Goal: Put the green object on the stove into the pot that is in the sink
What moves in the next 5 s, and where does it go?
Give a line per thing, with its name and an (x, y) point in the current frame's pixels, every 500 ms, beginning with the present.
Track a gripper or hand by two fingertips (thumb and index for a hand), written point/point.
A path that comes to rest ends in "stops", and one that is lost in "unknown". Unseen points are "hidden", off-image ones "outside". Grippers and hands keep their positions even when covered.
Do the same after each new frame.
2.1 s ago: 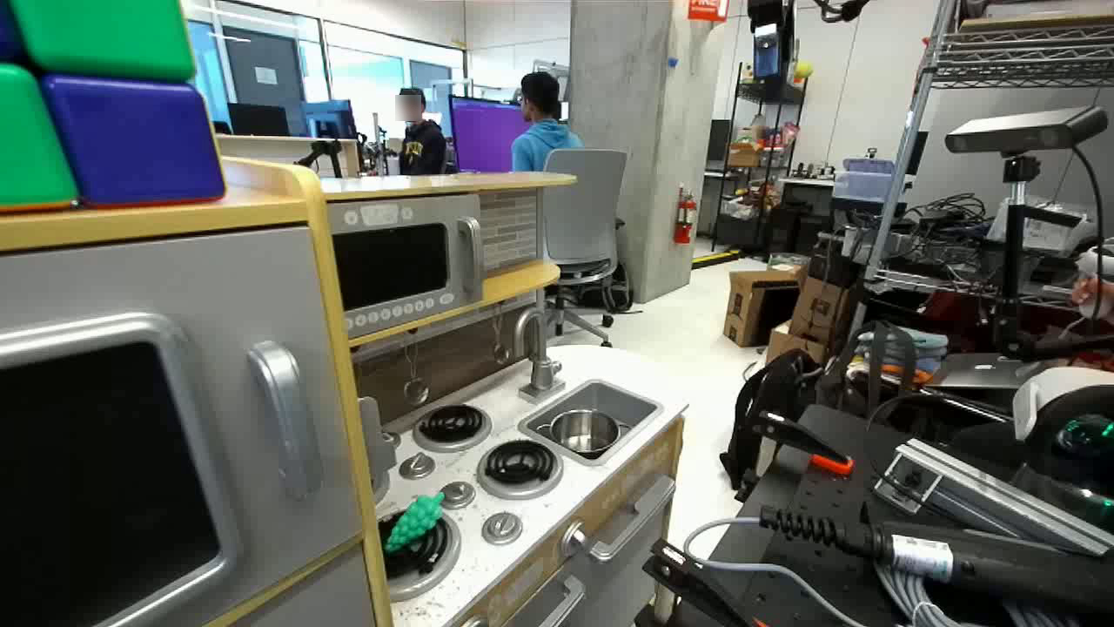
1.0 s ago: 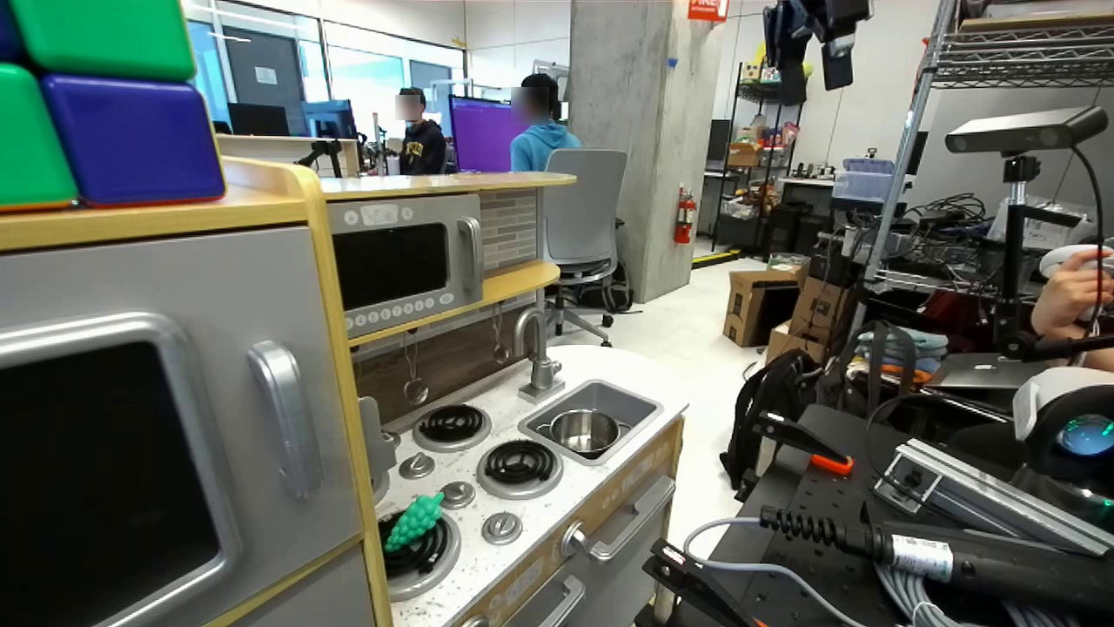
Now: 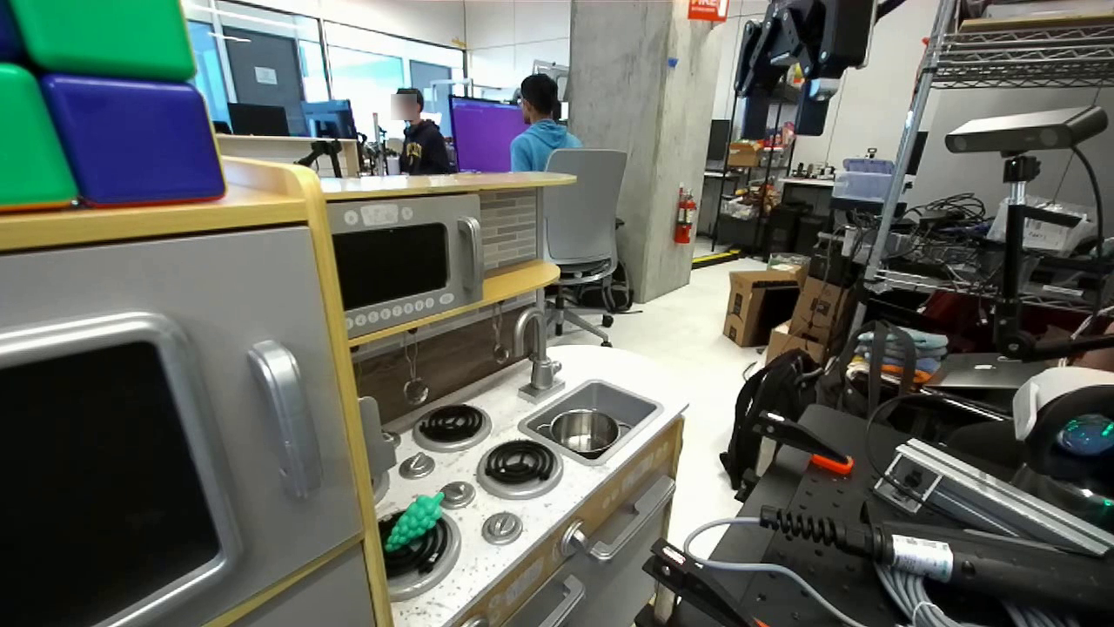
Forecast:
human hand: outside outside (1081, 241)/(1084, 275) (1050, 291)/(1038, 325) (987, 355)/(994, 390) (956, 363)/(985, 393) (1041, 312)/(1031, 339) (1047, 333)/(1021, 358) (1014, 383)/(986, 406) (996, 413)/(968, 438) (1006, 401)/(981, 431)
gripper: (755, 140)/(806, 136) (731, 136)/(770, 143) (730, 143)/(777, 160) (654, 163)/(708, 193) (611, 224)/(662, 252) (556, 328)/(603, 347) (554, 337)/(597, 355) (512, 341)/(555, 375) (473, 406)/(513, 445) (446, 437)/(480, 475) (419, 471)/(452, 509)

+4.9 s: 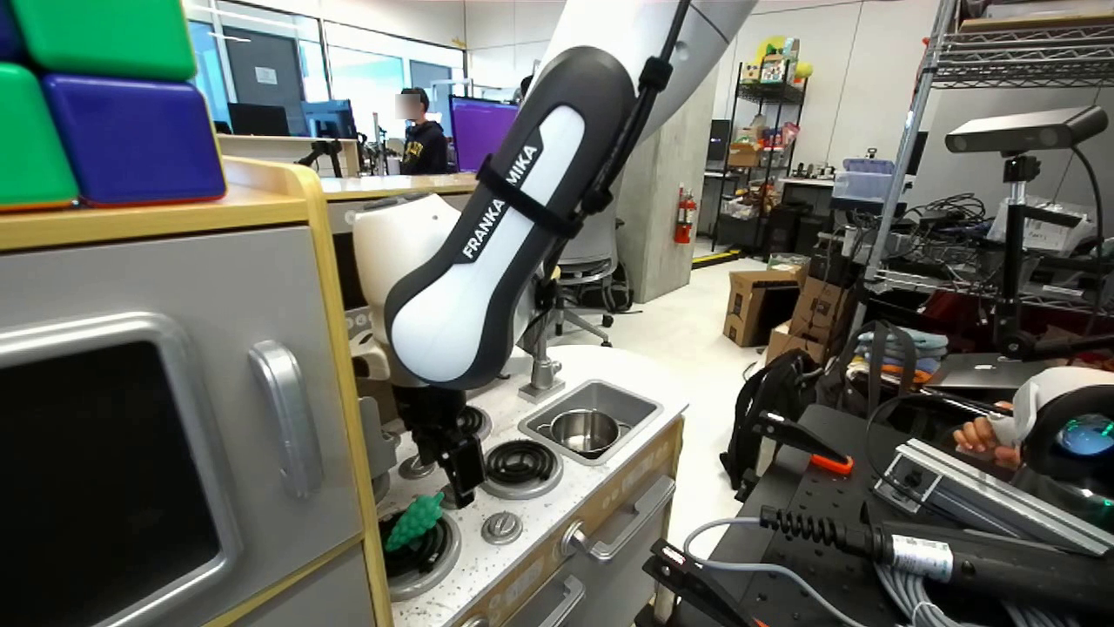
green toy grapes: (414, 521) (414, 521) (414, 521) (414, 521) (414, 524) (426, 512) (531, 439) (611, 419) (629, 399) (613, 391) (604, 406)
human hand: (1004, 406)/(980, 435) (1011, 388)/(983, 419) (999, 421)/(971, 443) (992, 428)/(967, 448) (1001, 427)/(973, 449) (1043, 329)/(1018, 352) outside outside outside outside outside
gripper: (433, 461)/(466, 498) (405, 477)/(438, 517) (419, 483)/(452, 522) (418, 491)/(449, 529) (435, 504)/(449, 523) (442, 493)/(455, 511) (545, 430)/(552, 447) (635, 417)/(635, 430) (648, 399)/(644, 409) (634, 394)/(627, 401) (623, 407)/(615, 413)

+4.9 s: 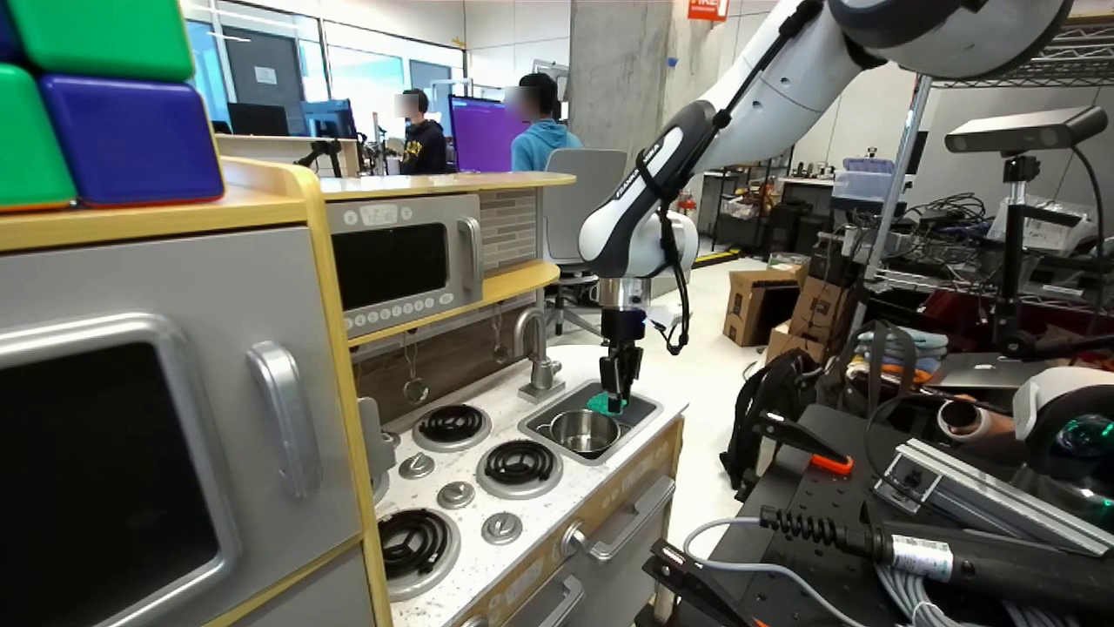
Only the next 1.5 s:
green toy grapes: (606, 404) (597, 418) (587, 433) (581, 442)
gripper: (626, 406)/(618, 412) (605, 411)/(594, 419) (587, 399)/(570, 413) (546, 357)/(537, 376)

